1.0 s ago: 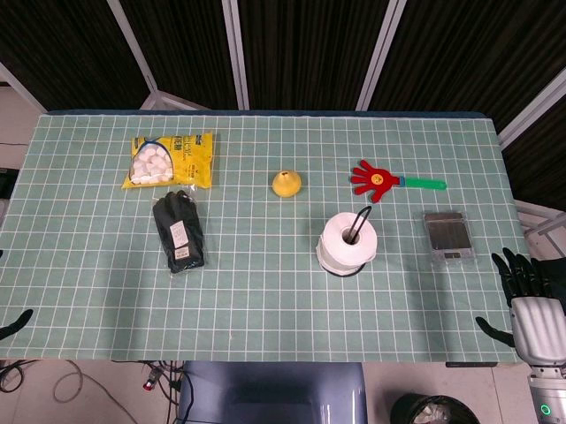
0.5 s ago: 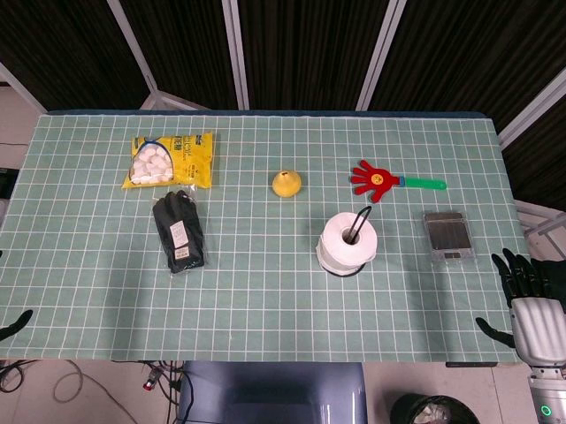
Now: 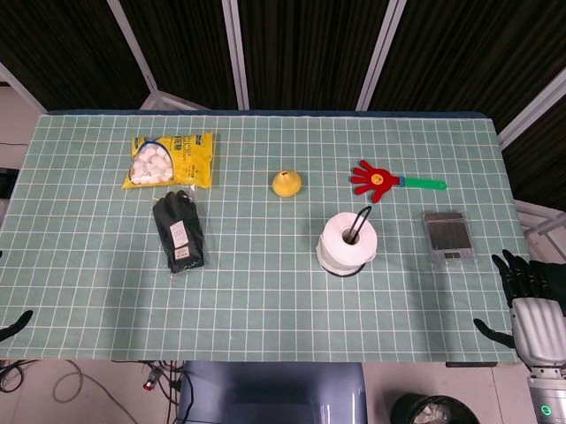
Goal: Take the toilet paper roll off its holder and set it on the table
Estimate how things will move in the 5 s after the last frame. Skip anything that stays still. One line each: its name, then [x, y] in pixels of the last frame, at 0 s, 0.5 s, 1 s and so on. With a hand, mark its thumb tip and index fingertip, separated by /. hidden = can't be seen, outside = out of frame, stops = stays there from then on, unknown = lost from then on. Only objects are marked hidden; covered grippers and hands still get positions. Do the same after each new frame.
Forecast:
white toilet paper roll: [347, 243] [347, 243] [347, 243] [347, 243] [347, 243] [343, 242] [338, 242] [339, 238] [346, 228] [384, 192] [436, 162]
black wire roll holder: [346, 245] [346, 245] [346, 245] [346, 245] [346, 245] [342, 245] [336, 245] [336, 243] [337, 241] [349, 234] [348, 231]
right robot hand: [475, 321]/[493, 256] [433, 321]/[460, 257] [388, 297]/[417, 246] [367, 286]/[395, 237] [350, 269]/[381, 221] [333, 264]/[362, 216] [326, 264]/[355, 216] [328, 258]/[357, 218] [336, 251]/[368, 207] [372, 222]/[411, 167] [420, 196]/[473, 135]

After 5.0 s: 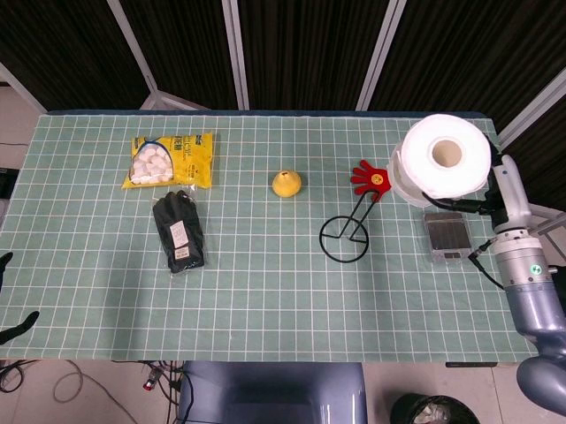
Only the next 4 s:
white toilet paper roll: [440, 160] [444, 198] [407, 257] [364, 280] [344, 280] [342, 287] stops
right robot hand: [424, 194]/[478, 132] [432, 229]/[478, 169] [403, 284]/[433, 229] [364, 306]/[385, 253] [347, 308]/[360, 252] [346, 314]/[353, 255] [372, 315]/[379, 251] [432, 310]/[443, 241] [469, 313]/[483, 246]

